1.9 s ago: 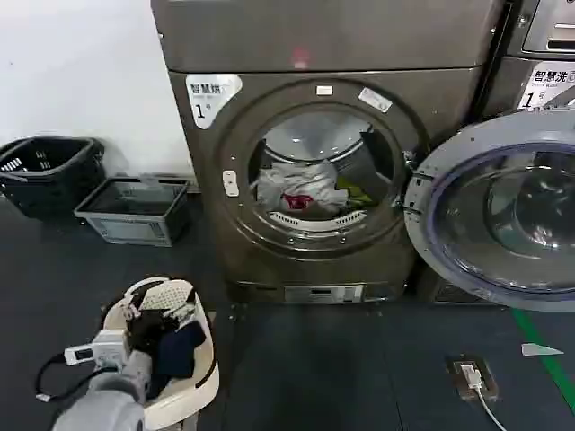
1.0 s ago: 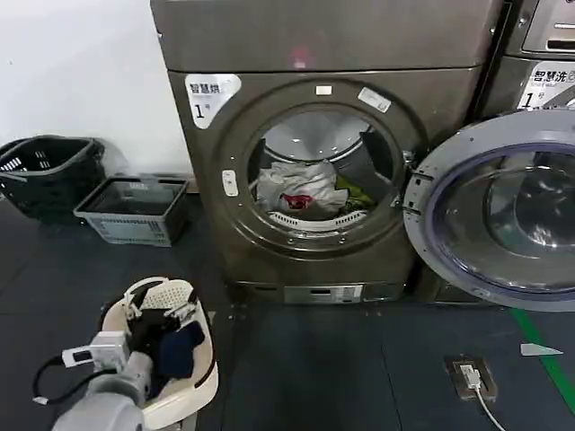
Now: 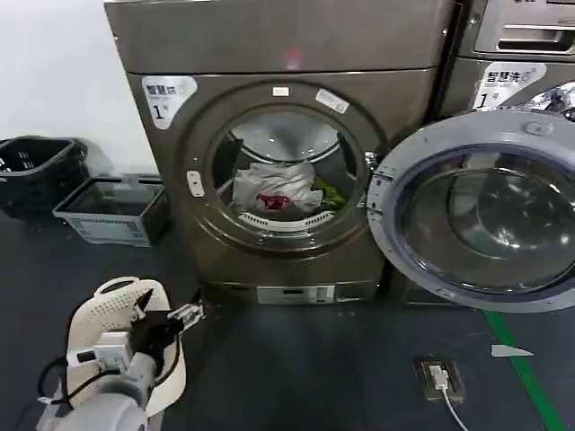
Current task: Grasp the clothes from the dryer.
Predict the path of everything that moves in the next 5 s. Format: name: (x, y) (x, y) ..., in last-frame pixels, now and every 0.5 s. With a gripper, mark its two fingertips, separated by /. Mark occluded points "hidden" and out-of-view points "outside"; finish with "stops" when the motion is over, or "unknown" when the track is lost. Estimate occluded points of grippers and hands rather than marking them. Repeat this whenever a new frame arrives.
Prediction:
white clothes with red and yellow-green parts: (283, 190) (270, 190) (257, 190) (249, 191) (243, 192) (243, 195) (242, 198) (240, 204) (239, 211) (236, 219) (236, 227)
robot's left gripper: (161, 288)/(198, 287) (163, 288)/(201, 287) (163, 288)/(201, 287) (163, 288)/(201, 288) (165, 287)/(203, 287) (167, 287)/(205, 288) (168, 289)/(206, 289) (169, 289)/(206, 289) stops

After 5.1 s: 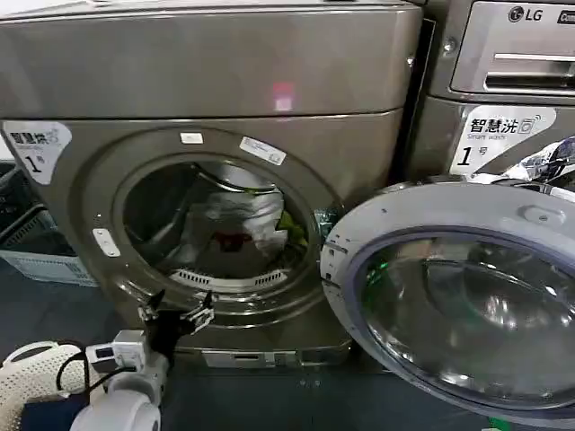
white clothes with red and yellow-green parts: (236, 229) (234, 240) (230, 248) (228, 260) (225, 271) (225, 278) stops
robot's left gripper: (173, 289)/(210, 290) (173, 288)/(210, 288) (175, 288)/(211, 288) (174, 288)/(210, 289) (173, 289)/(209, 289) (174, 285)/(210, 286) (192, 249)/(224, 250) (200, 216)/(230, 218) (205, 210)/(233, 213) (236, 212)/(252, 233) (238, 239)/(239, 264)

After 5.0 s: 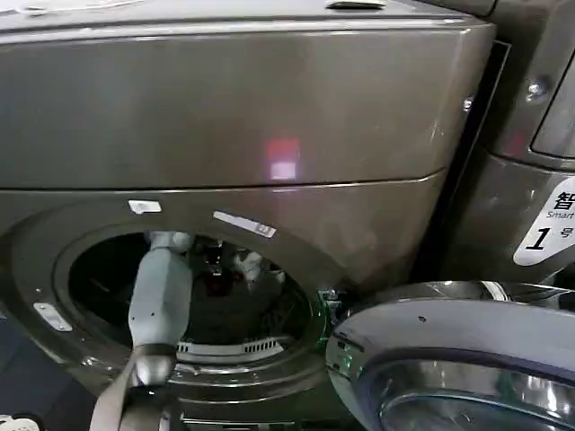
white clothes with red and yellow-green parts: (225, 277) (226, 279) (227, 280) (228, 282) (229, 284) (229, 284) (231, 284) (231, 284) (230, 283) (229, 275) (225, 262)
robot's left gripper: (238, 239)/(239, 264) (234, 247)/(231, 272) (239, 262)/(237, 286) (242, 275)/(241, 299) (243, 293)/(243, 293) (244, 292)/(244, 292) (245, 290)/(245, 290) (246, 291)/(246, 291) (246, 293)/(246, 293) (260, 268)/(260, 268) (252, 205)/(252, 205)

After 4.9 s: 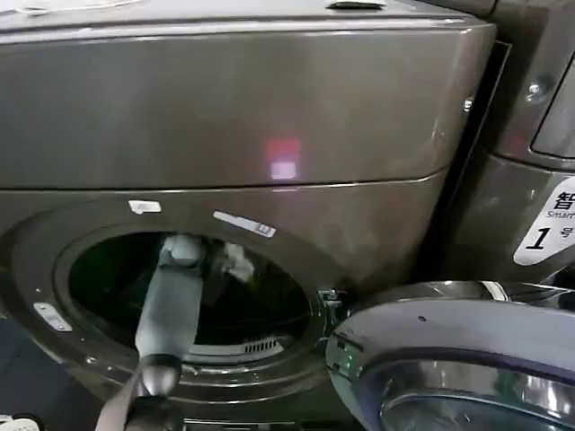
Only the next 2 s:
white clothes with red and yellow-green parts: (225, 264) (225, 253) (224, 250) stops
robot's left gripper: (257, 217)/(257, 217) (233, 175)/(233, 175) (224, 160)/(224, 160) stops

